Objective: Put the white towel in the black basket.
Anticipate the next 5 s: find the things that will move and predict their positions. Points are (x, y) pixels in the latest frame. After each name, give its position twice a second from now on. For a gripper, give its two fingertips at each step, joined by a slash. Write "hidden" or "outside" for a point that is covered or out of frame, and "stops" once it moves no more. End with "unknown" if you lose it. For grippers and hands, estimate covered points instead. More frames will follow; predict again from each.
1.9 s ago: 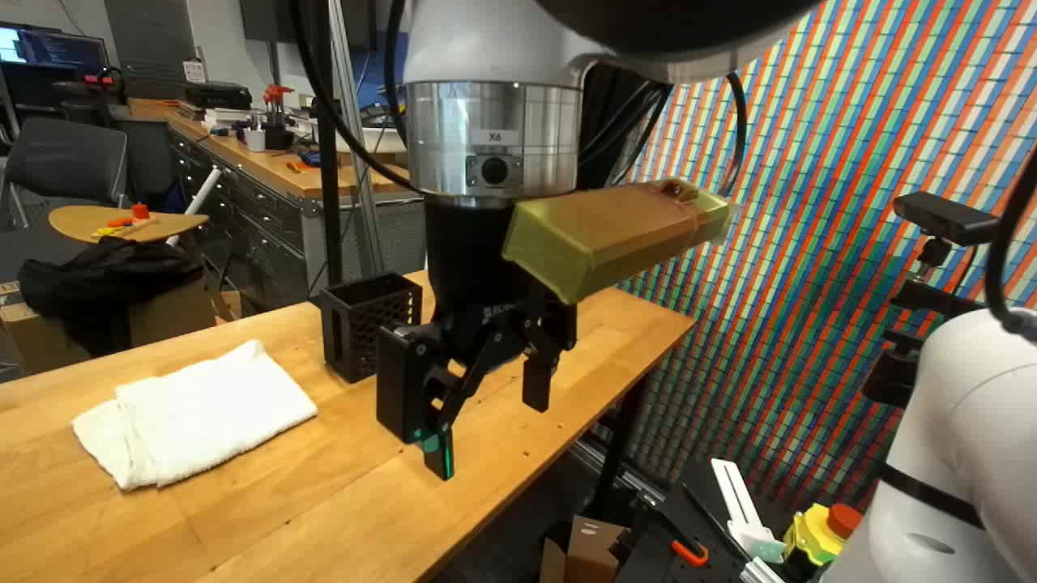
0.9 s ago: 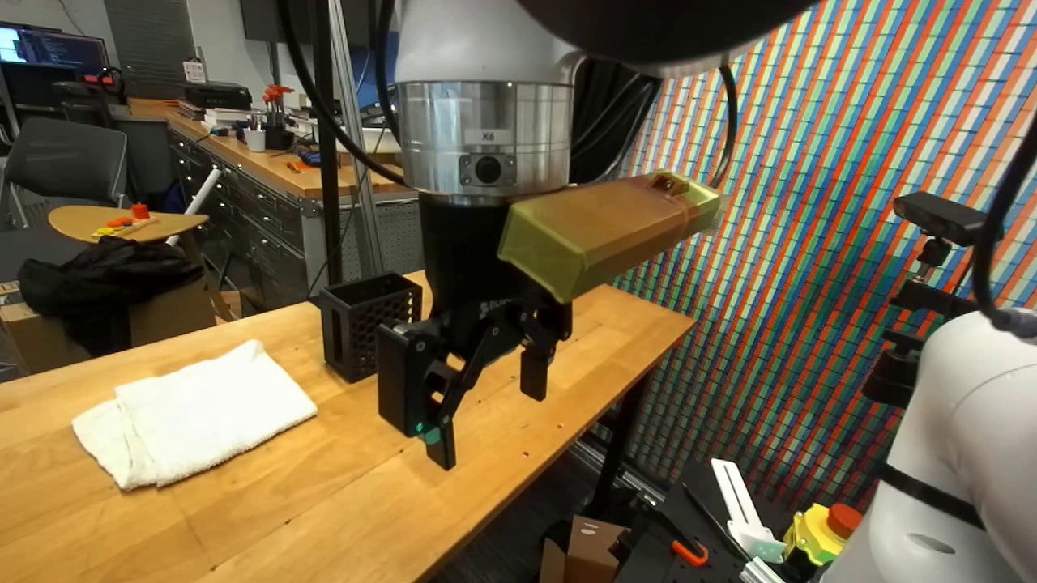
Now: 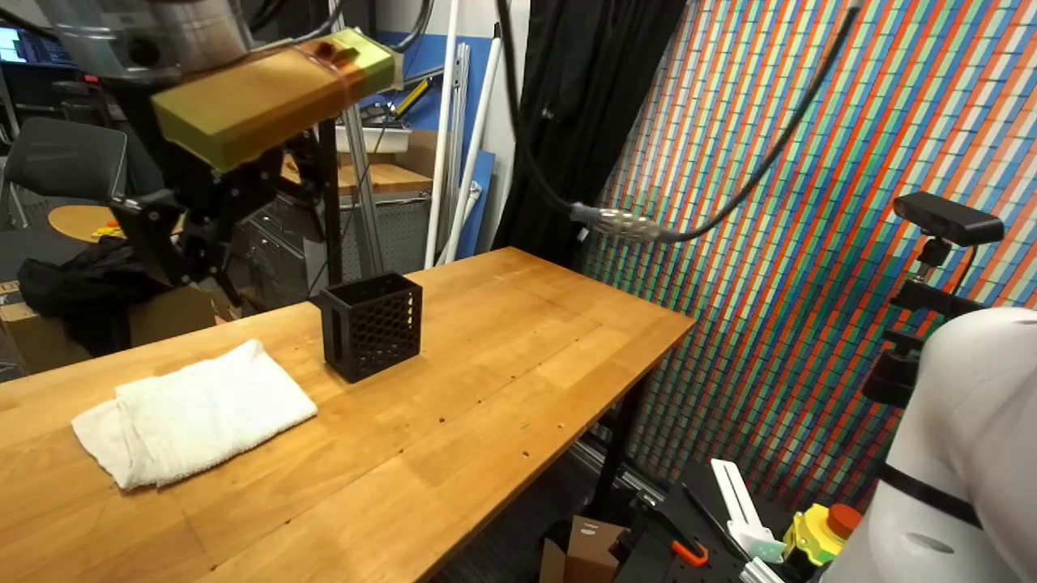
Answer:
white towel: (196, 415) (196, 415) (196, 415) (196, 415) (196, 415) (187, 421) (151, 432) (132, 408) (130, 350) (182, 274) (289, 231)
gripper: (311, 237)/(236, 295) (207, 209)/(133, 265) (183, 250)/(112, 302) (209, 302)/(144, 349) (233, 364)/(173, 408) (233, 401)/(179, 440) (177, 431)/(154, 447) (138, 423)/(124, 432) (138, 332)/(124, 340) (189, 259)/(177, 266) (291, 214)/(282, 219)

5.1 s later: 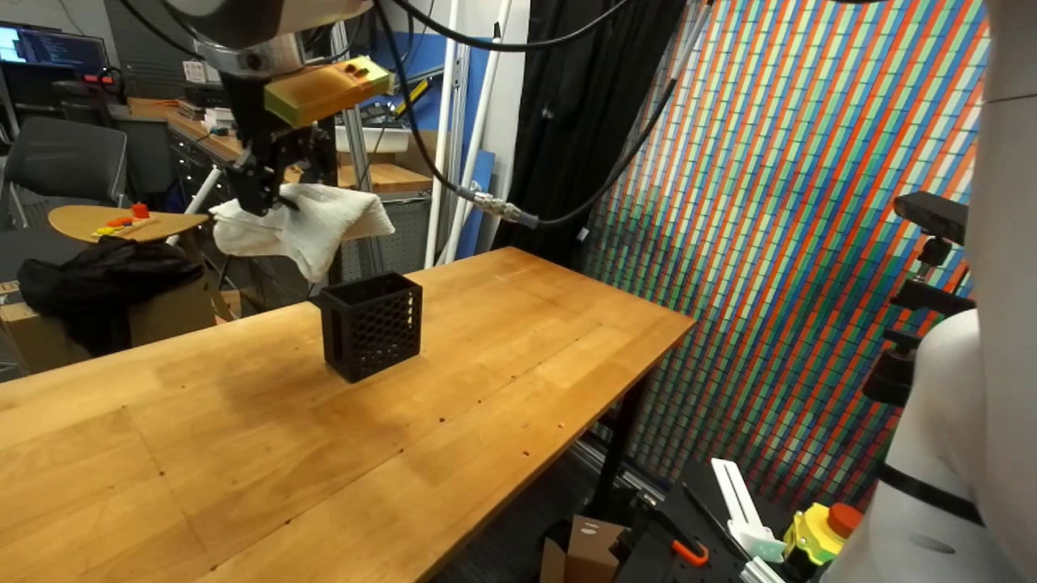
white towel: (303, 225) (335, 243) (367, 260) (367, 272) (362, 282) (348, 293) (337, 295) stops
black basket: (369, 327) (369, 327) (369, 327) (368, 328) (367, 328) (357, 331) (348, 334) stops
gripper: (306, 213)/(298, 218) (381, 222)/(375, 227) (379, 248)/(373, 252) (371, 281)/(365, 285) (371, 293)/(365, 297) (351, 310)/(345, 314) (338, 312)/(332, 315) (343, 291)/(325, 301) (351, 236)/(318, 259) (350, 226)/(332, 240) (344, 242)/(343, 242)

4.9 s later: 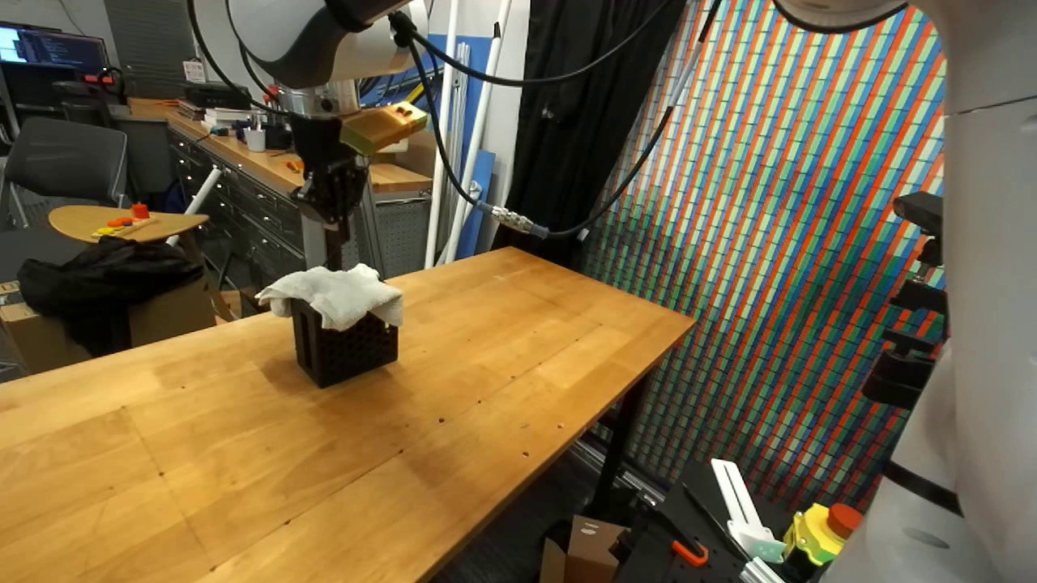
white towel: (334, 295) (334, 295) (334, 296) (332, 292) (327, 305) (324, 314) stops
gripper: (345, 238)/(341, 241) (341, 258)/(341, 258) (342, 285)/(342, 285) (345, 314)/(345, 314) (325, 362)/(325, 362) (334, 337)/(334, 337) (336, 276)/(336, 276) (346, 273)/(346, 273) (343, 278)/(343, 278) (346, 292)/(346, 293) (345, 302)/(345, 302)

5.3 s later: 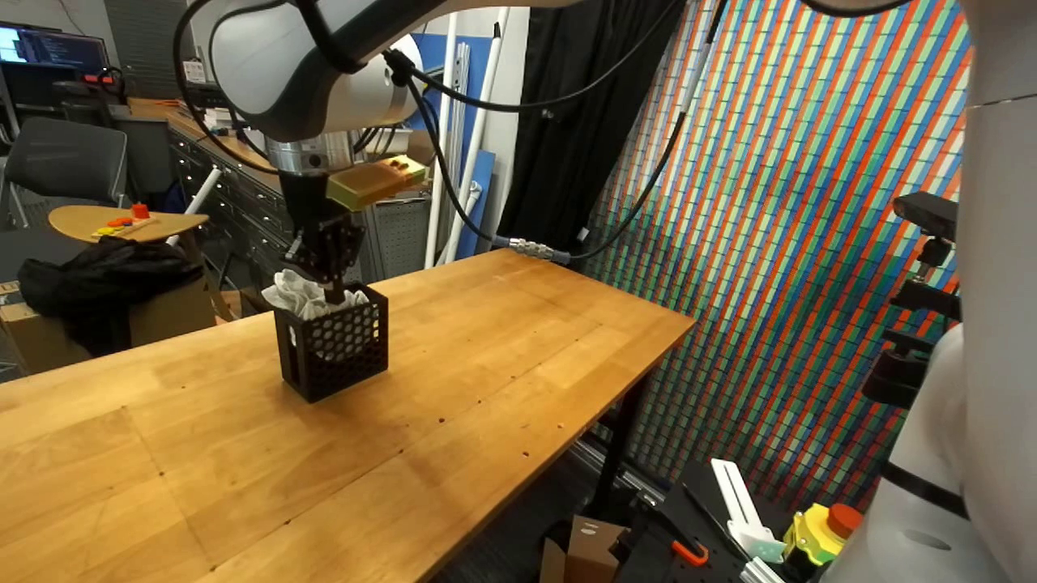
white towel: (322, 313) (322, 313) (322, 313) (322, 313) (322, 313) (322, 313) (323, 315) (324, 318) (324, 323) (324, 329) (321, 336)
gripper: (338, 300)/(337, 300) (326, 293)/(326, 293) (331, 286)/(331, 286) (333, 286)/(333, 286) (331, 292)/(330, 293) (331, 298)/(331, 298) (331, 307)/(331, 307) (331, 314)/(331, 314) (336, 316)/(335, 316) (329, 318)/(329, 319) (323, 337)/(322, 337)

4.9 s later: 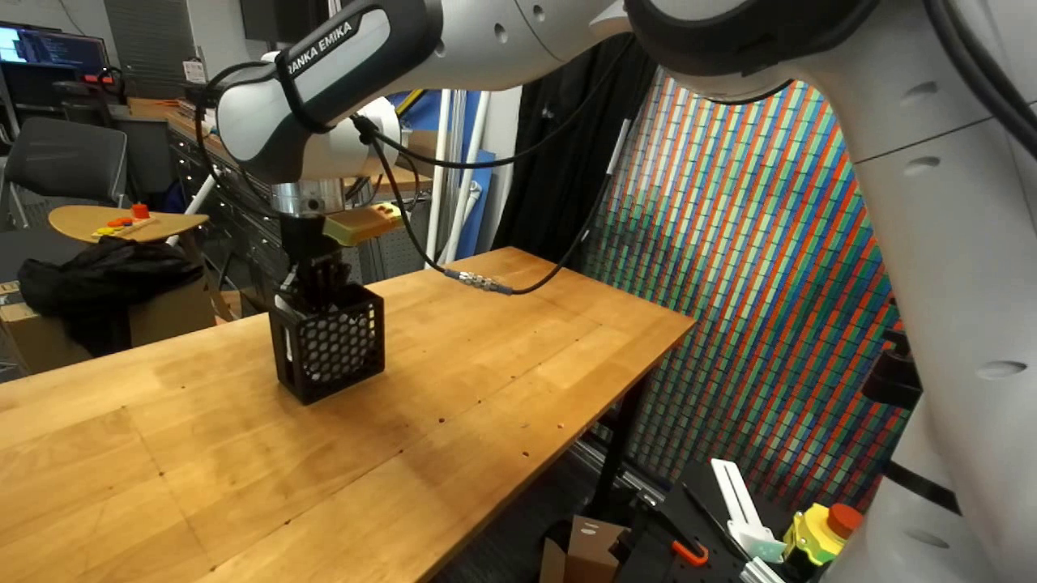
gripper: (324, 331)/(324, 331) (320, 343)/(320, 343) (320, 308)/(320, 309) (314, 255)/(313, 256) (298, 263)/(298, 264) (278, 259)/(277, 259) (276, 277)/(276, 277) (283, 281)/(282, 282) (295, 292)/(294, 292) (297, 298)/(296, 298) (310, 312)/(310, 313)

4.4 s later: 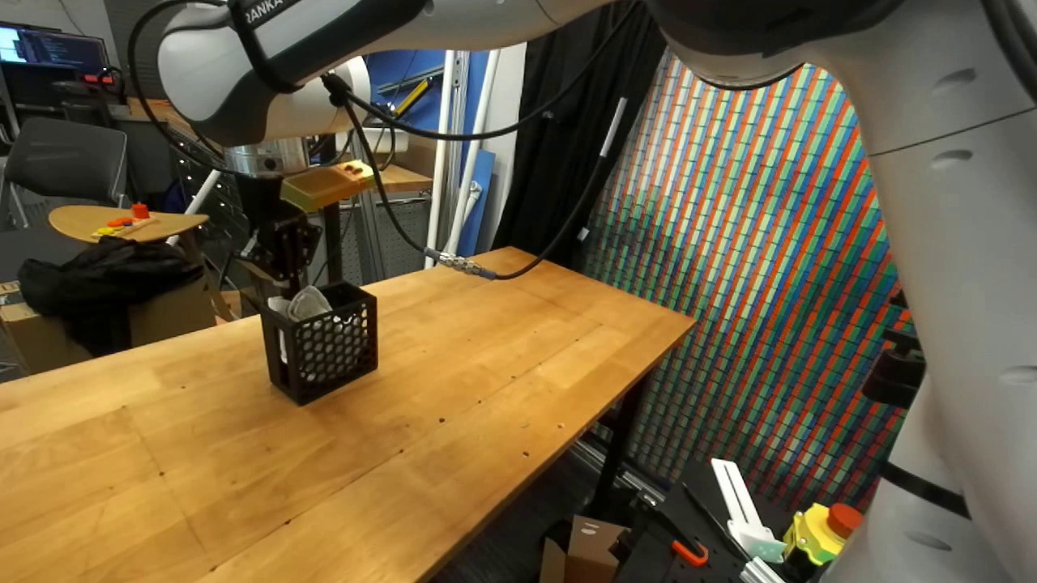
gripper: (295, 297)/(295, 298) (307, 306)/(307, 306) (314, 332)/(314, 332) (312, 330)/(311, 330) (307, 303)/(307, 303) (299, 287)/(299, 287) (301, 297)/(300, 297) (308, 311)/(308, 311) (313, 318)/(313, 319) (323, 323)/(323, 323) (327, 335)/(327, 335)

